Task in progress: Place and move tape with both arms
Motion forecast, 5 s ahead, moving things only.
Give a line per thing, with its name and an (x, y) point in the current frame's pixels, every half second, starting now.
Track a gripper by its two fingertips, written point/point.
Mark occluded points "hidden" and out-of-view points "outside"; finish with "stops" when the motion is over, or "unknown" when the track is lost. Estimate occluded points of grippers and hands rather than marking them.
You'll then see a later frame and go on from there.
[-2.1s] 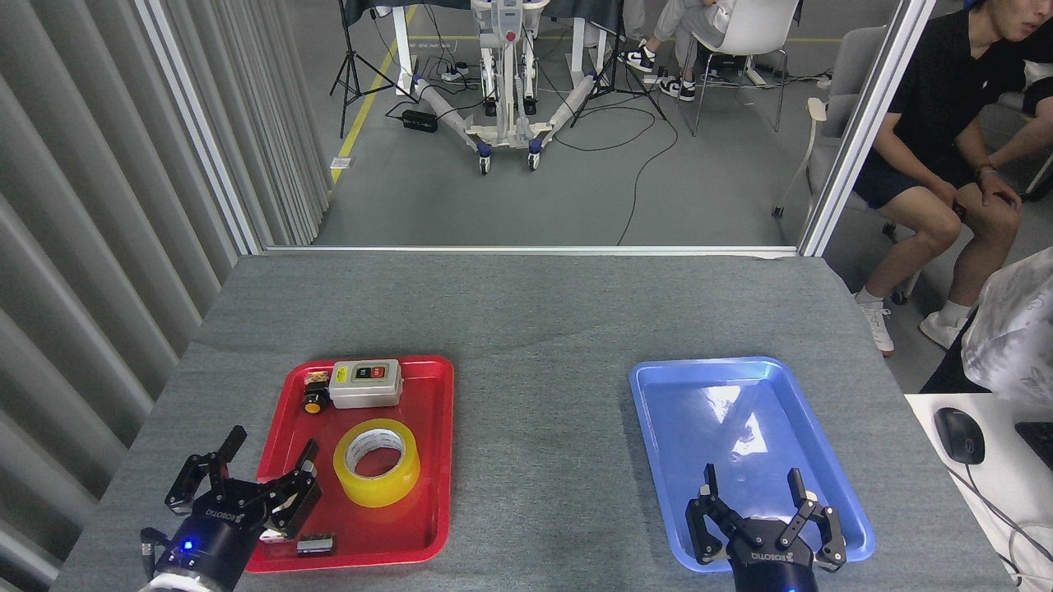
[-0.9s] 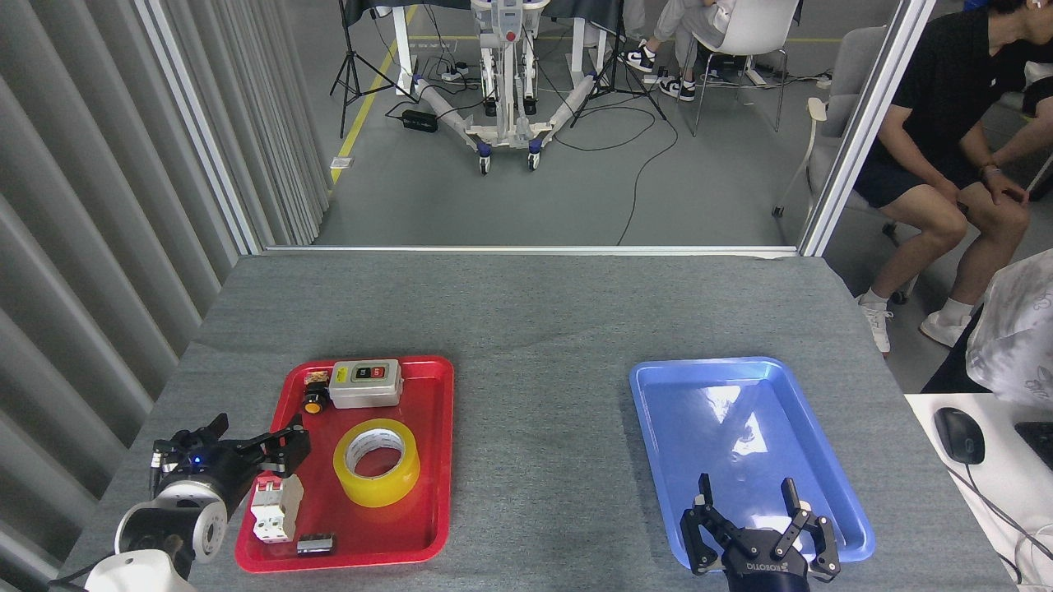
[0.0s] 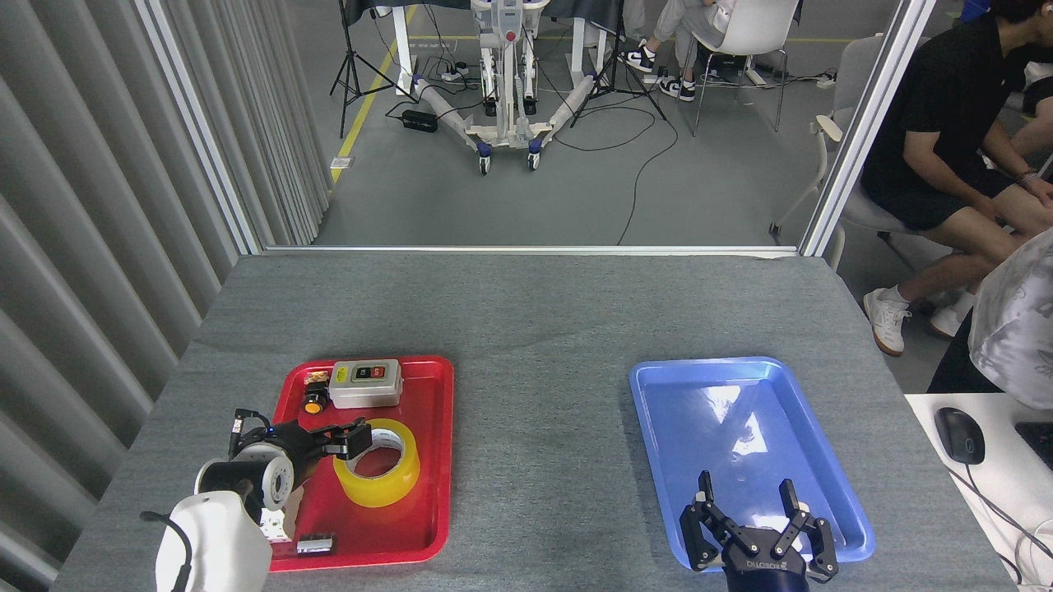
yellow tape roll: (377, 462) (377, 462) (377, 462) (377, 462) (373, 460) (365, 455) (364, 456) (365, 457) (383, 443) (443, 418) (527, 405)
robot's left gripper: (299, 425)/(360, 422) (299, 430)/(359, 435) (309, 431)/(366, 440) (309, 433)/(360, 448) (312, 429)/(356, 445) (313, 429)/(348, 445) (323, 435)/(349, 448) (340, 436)/(342, 437) (358, 418)/(361, 419) (417, 401)/(421, 404) (511, 376)/(515, 377)

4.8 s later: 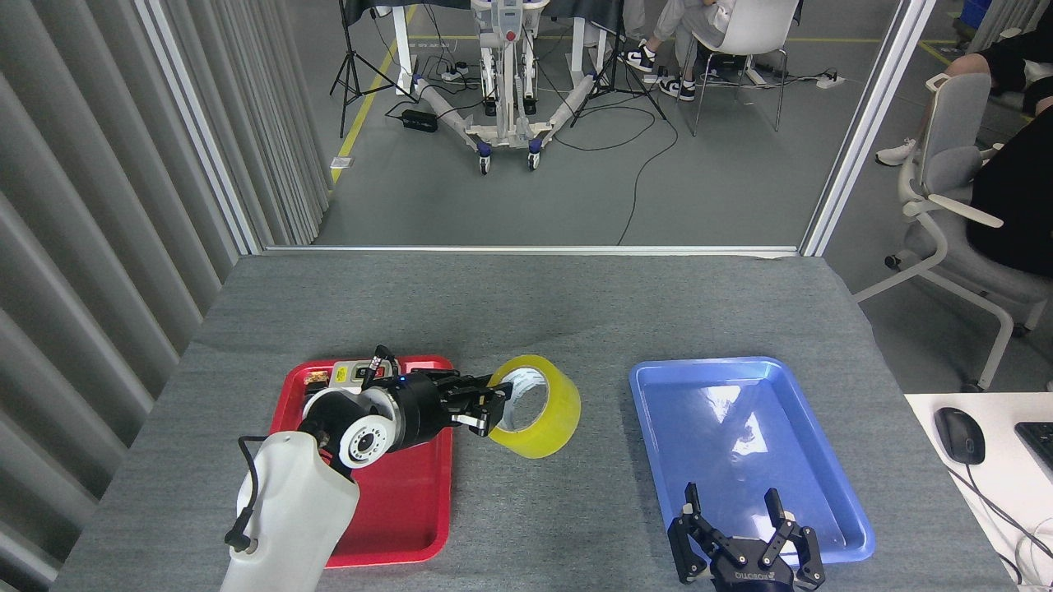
yellow tape roll: (533, 406) (515, 403) (528, 460) (531, 472) (534, 497) (539, 517) stops
robot's left gripper: (506, 383)/(510, 385) (495, 398)/(497, 399) (509, 449)/(512, 450) (511, 460)/(514, 461) (512, 489)/(518, 491) (518, 501)/(524, 504) stops
robot's right gripper: (766, 490)/(692, 486) (782, 487)/(709, 481) (779, 460)/(701, 476) (709, 450)/(646, 491) (687, 401)/(636, 453) (658, 439)/(615, 502) (645, 452)/(603, 510) (608, 458)/(569, 513) (596, 450)/(561, 501) (569, 455)/(544, 493) (570, 459)/(552, 487)

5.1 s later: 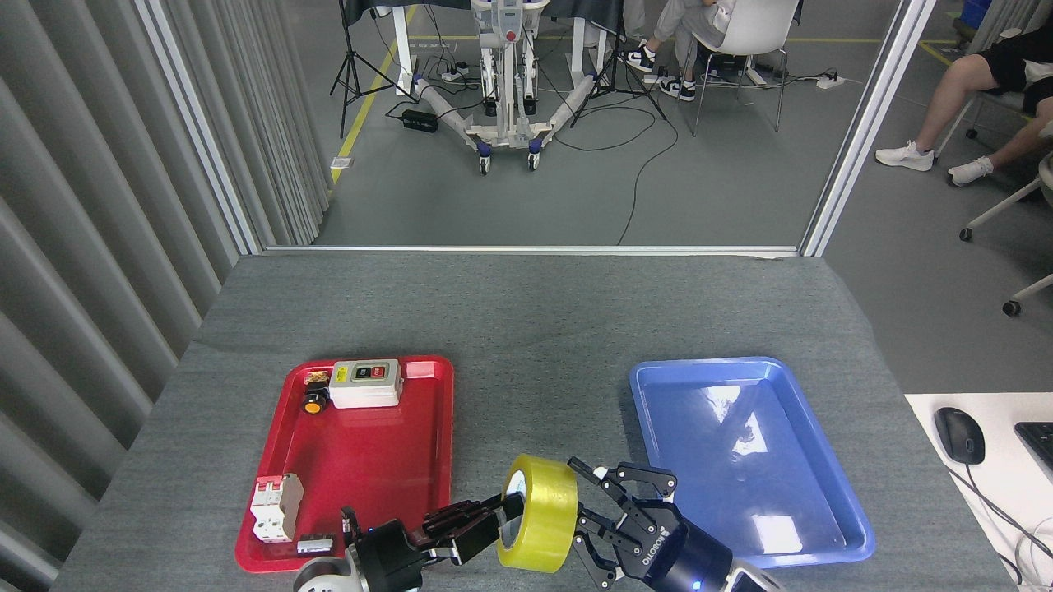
yellow tape roll: (536, 513) (538, 515) (540, 518) (542, 518) (552, 521) (574, 509) (653, 433) (735, 440) (768, 468) stops
robot's left gripper: (513, 499)/(520, 501) (511, 502)/(518, 504) (502, 499)/(519, 506) (488, 496)/(513, 507) (459, 495)/(481, 503) (341, 443)/(360, 441) (236, 381)/(270, 373) (280, 376)/(347, 395) (341, 418)/(411, 441) (337, 422)/(406, 435) (328, 421)/(396, 431)
robot's right gripper: (569, 460)/(552, 487) (566, 471)/(557, 484) (569, 479)/(564, 487) (571, 476)/(566, 483) (574, 484)/(574, 484) (597, 478)/(597, 478) (694, 407)/(694, 407) (773, 439)/(773, 439) (811, 476)/(811, 476) (805, 472)/(805, 472) (799, 478)/(799, 478)

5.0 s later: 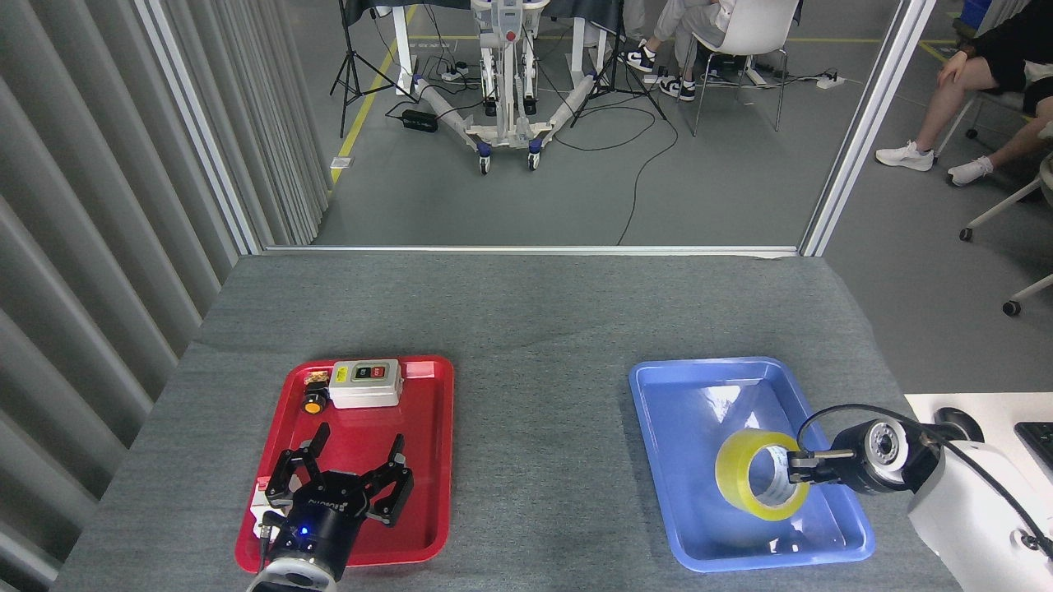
robot's left gripper: (329, 421)/(397, 431) (309, 423)/(378, 430) (299, 421)/(368, 427) (272, 415)/(342, 420) (264, 413)/(335, 417) (246, 411)/(318, 414) (235, 412)/(308, 413) (212, 424)/(285, 423) (198, 422)/(272, 422) (212, 420)/(286, 421) (263, 431)/(334, 429)
robot's right gripper: (800, 478)/(800, 478) (799, 473)/(790, 472) (802, 477)/(779, 476) (812, 472)/(772, 471) (800, 434)/(752, 432) (797, 408)/(745, 418) (827, 422)/(766, 433) (844, 461)/(769, 465) (846, 475)/(773, 468) (835, 469)/(762, 466) (826, 469)/(753, 468)

